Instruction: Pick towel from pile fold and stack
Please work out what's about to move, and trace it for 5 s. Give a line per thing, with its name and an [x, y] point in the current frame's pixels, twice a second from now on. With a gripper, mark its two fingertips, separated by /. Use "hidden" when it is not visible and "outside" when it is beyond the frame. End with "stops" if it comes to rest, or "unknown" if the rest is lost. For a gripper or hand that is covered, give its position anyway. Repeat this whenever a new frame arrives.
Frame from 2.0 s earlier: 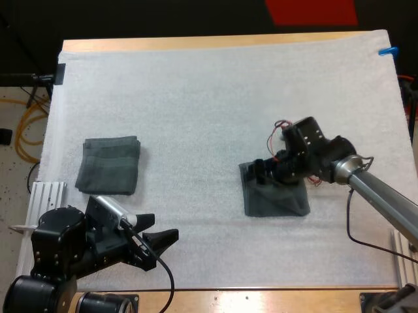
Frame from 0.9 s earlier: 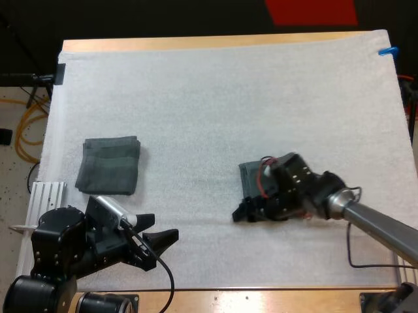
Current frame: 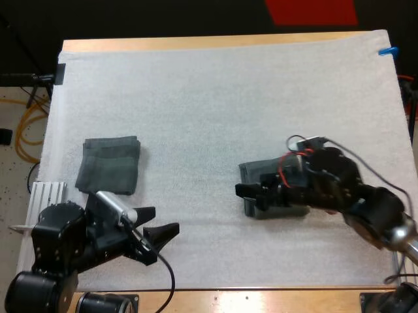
dark gray folded towel: [274, 187] [274, 187] [274, 187] [274, 187] [275, 187] [279, 187] [255, 166] [161, 155] [120, 148] [118, 150] [114, 153]
robot's left gripper: [156, 215]/[176, 226] [180, 194]/[202, 201] [235, 187]/[258, 184] [248, 188]/[270, 179] [263, 191]/[286, 181] [276, 190]/[278, 189] [253, 161]/[254, 161] [163, 143]/[164, 144] [119, 136]/[120, 136] [115, 138]/[117, 138] [101, 139]/[103, 139]
robot's right gripper: [239, 191]/[261, 171] [285, 196]/[321, 167] [293, 207]/[330, 179] [296, 210]/[332, 182] [296, 210]/[332, 182] [296, 210]/[332, 182] [297, 207]/[335, 181] [298, 207]/[335, 180] [298, 207]/[335, 180] [298, 207]/[335, 180] [279, 200]/[312, 172]

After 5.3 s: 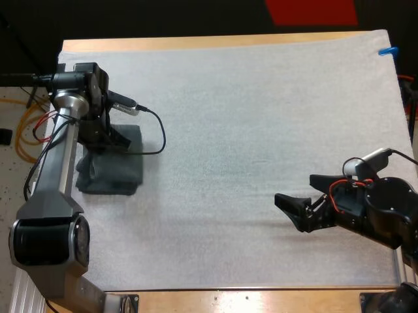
robot's left gripper: [95, 137]/[106, 140] [99, 140]/[113, 142] [104, 165]/[116, 163] [108, 168]/[120, 167] [112, 131]/[124, 129] [121, 132]/[133, 132] [94, 100]/[109, 100] [74, 110]/[92, 110] [82, 151]/[100, 154] [59, 206]/[79, 207] [51, 262]/[71, 263]
robot's right gripper: [277, 201]/[309, 172] [272, 200]/[302, 169] [272, 200]/[302, 169] [272, 200]/[302, 169] [272, 199]/[302, 168] [271, 197]/[301, 165] [275, 185]/[308, 161] [337, 153]/[378, 140] [385, 165]/outside [395, 201]/outside [395, 248]/outside

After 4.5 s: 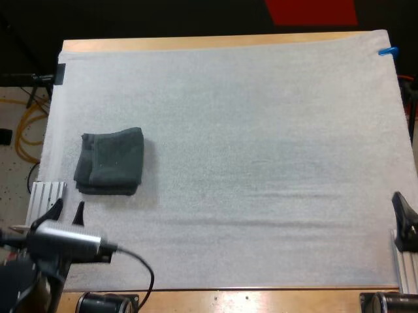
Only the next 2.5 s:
robot's left gripper: [59, 206]/[79, 207] [51, 262]/[71, 263] [60, 252]/[79, 253] [98, 224]/[114, 228] stops
robot's right gripper: [395, 201]/outside [395, 248]/outside [387, 236]/outside [370, 223]/outside [361, 223]/[411, 207] [362, 223]/[411, 207]

